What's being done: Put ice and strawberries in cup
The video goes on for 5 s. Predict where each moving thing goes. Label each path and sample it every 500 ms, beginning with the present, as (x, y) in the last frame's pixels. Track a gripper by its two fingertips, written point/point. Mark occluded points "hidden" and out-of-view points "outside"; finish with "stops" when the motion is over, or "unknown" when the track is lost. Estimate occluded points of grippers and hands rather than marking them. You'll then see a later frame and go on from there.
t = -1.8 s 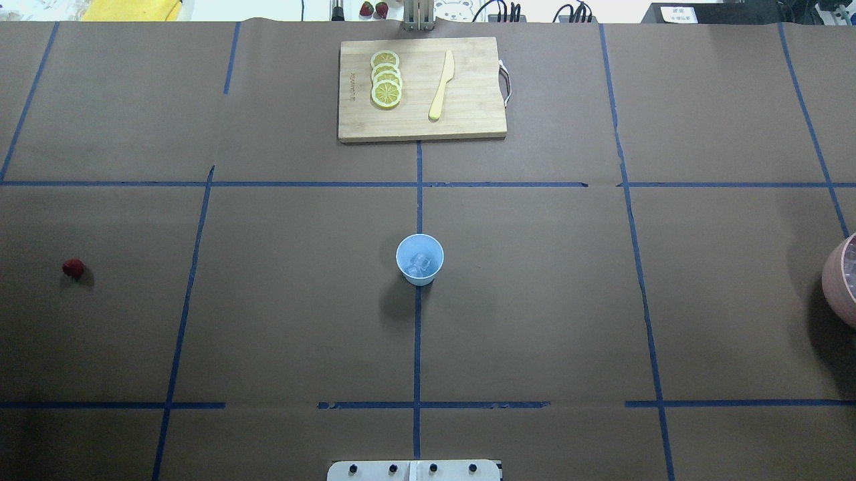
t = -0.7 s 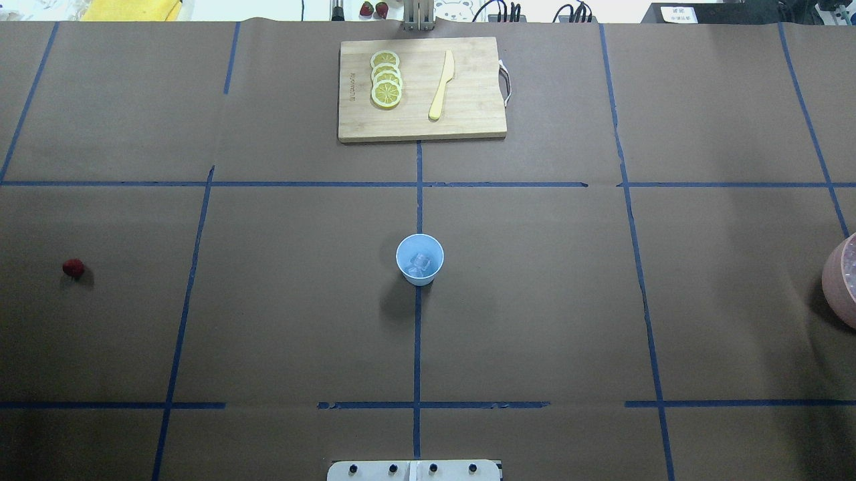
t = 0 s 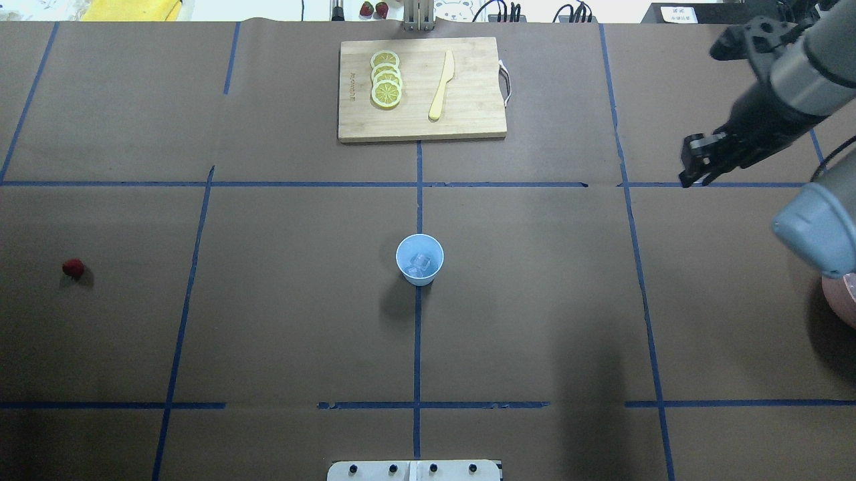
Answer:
clear ice cube: (697, 182) (585, 206) (492, 231) (417, 253) stops
robot's left gripper: outside outside outside outside outside outside outside outside outside outside outside/(45, 267)
robot's right gripper: (679, 192)/(693, 190) (544, 219)/(559, 219) (452, 241)/(467, 241) (404, 258)/(419, 257) (400, 262)/(414, 261) (402, 262)/(416, 261) (389, 261)/(440, 259) (452, 237)/(508, 236) (549, 192)/(605, 185) (662, 165)/(714, 152) (737, 160)/(787, 146)

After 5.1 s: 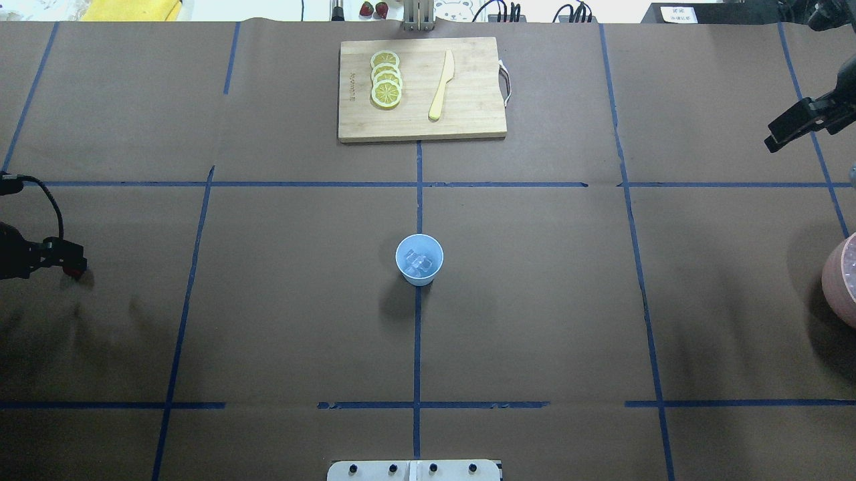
red strawberry: (74, 269) (74, 269) (74, 269) (74, 269) (74, 269) (74, 269) (74, 269) (74, 269) hidden hidden (148, 199)
robot's left gripper: outside/(57, 270) (17, 275)/(72, 269) (20, 274)/(74, 269) (23, 275)/(72, 270) (27, 276)/(69, 271) (29, 275)/(66, 271) (32, 275)/(63, 272) (34, 273)/(61, 270) (38, 265)/(56, 263) (37, 238)/(57, 235) (122, 200)/(143, 196)
robot's right gripper: (749, 160)/(799, 146) (779, 167)/(828, 152) (789, 172)/(838, 158) (791, 173)/(840, 160) (792, 174)/(840, 161) (792, 176)/(840, 161) (792, 176)/(840, 162) (792, 176)/(840, 162) (791, 176)/(840, 162) (808, 178)/outside (852, 176)/outside

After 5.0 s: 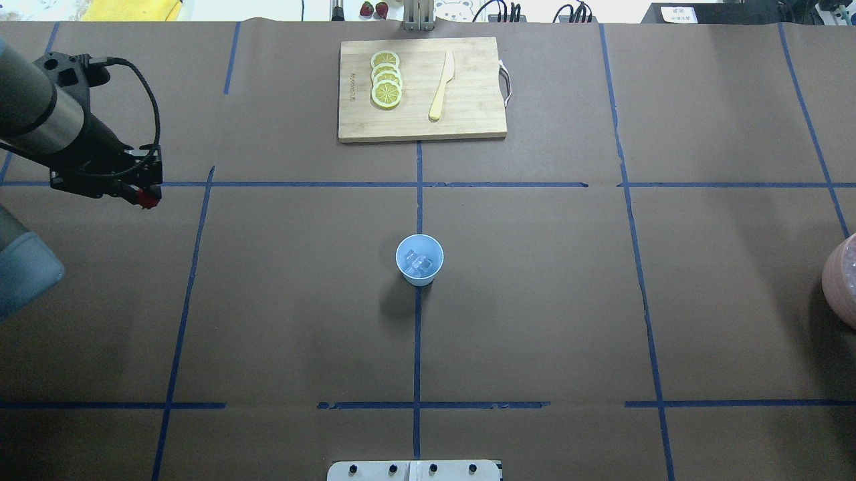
red strawberry: (147, 199) (227, 214) (293, 230) (349, 245) (387, 239) (402, 244) (413, 253) (424, 263) stops
robot's left gripper: (121, 200)/(142, 196) (208, 213)/(227, 209) (281, 233)/(300, 228) (333, 250)/(352, 245) (373, 246)/(391, 242) (391, 255)/(408, 251) (402, 258)/(418, 254) (394, 259)/(430, 250) (378, 251)/(432, 238) (321, 224)/(376, 214) (206, 176)/(266, 177)
robot's right gripper: (851, 176)/outside outside outside outside stops

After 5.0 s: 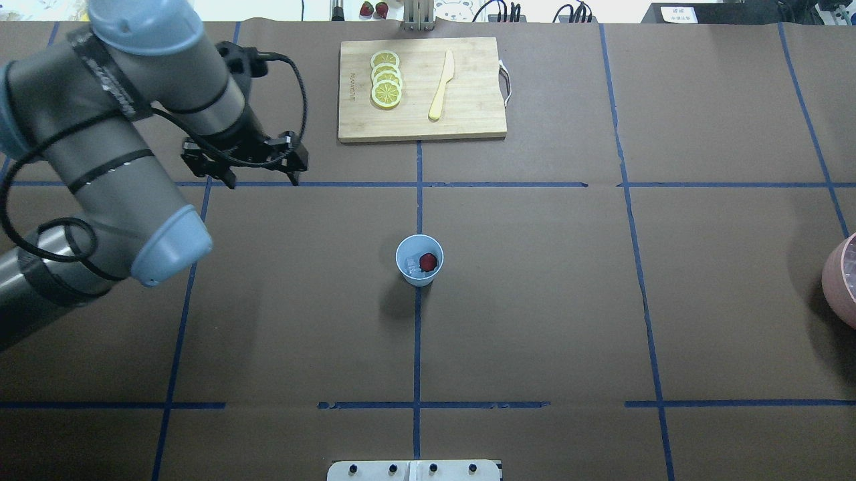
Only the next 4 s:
robot's left gripper: (209, 177)/(268, 178) (53, 122)/(116, 131) outside outside outside stops

